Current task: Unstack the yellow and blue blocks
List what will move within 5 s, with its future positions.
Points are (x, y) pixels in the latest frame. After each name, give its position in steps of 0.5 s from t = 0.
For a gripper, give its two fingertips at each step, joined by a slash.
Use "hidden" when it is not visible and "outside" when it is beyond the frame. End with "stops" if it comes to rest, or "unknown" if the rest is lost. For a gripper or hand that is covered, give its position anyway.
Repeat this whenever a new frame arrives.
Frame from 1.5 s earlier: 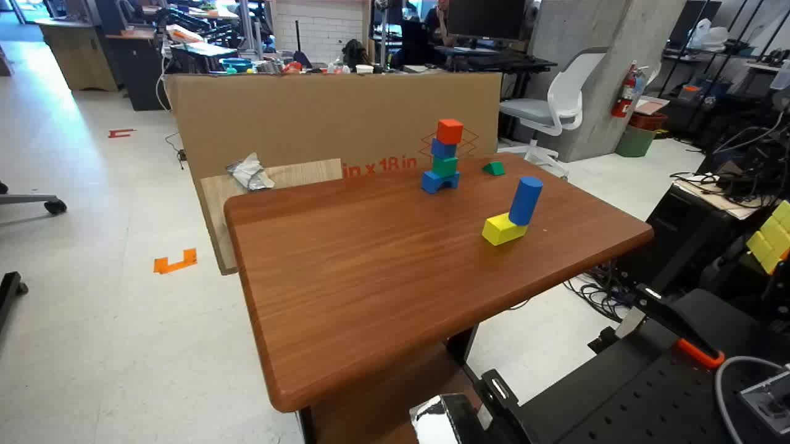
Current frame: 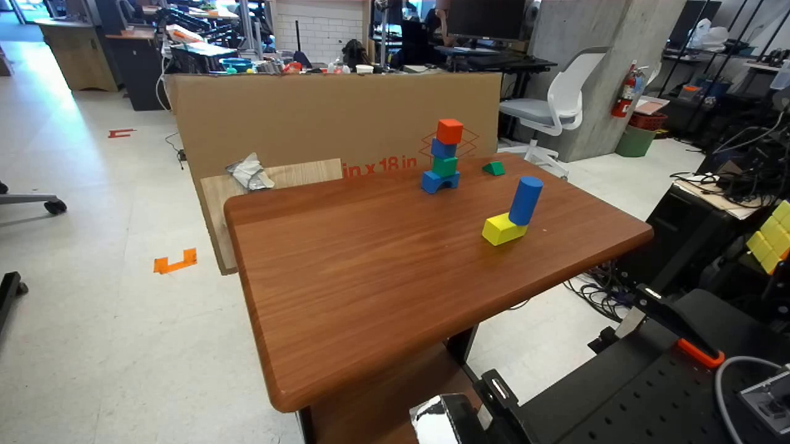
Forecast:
blue cylinder block: (526, 201) (526, 201) (526, 201) (526, 201) (526, 201) (526, 201) (526, 201) (527, 198) (546, 161) (582, 147) (603, 182)
black robot gripper: outside (636, 70)/(705, 73) (617, 94)/(683, 94) (589, 130)/(651, 125) (562, 166)/(618, 157) (543, 182)/(593, 173) (529, 192)/(570, 183) (523, 196)/(550, 189) (542, 157)/(565, 152) (577, 142)/(598, 137) (597, 176)/(619, 172)

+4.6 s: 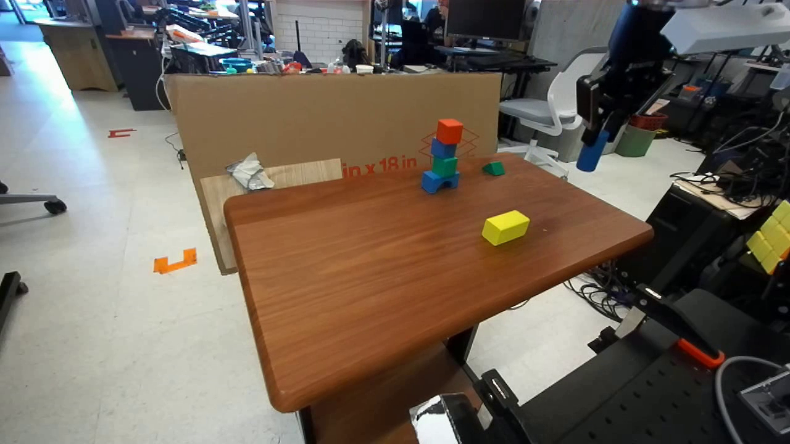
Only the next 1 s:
blue cylinder block: (592, 149) (604, 188) (596, 201)
black robot gripper: (588, 144)/(609, 139) (598, 182)/(620, 179) (590, 194)/(612, 192)

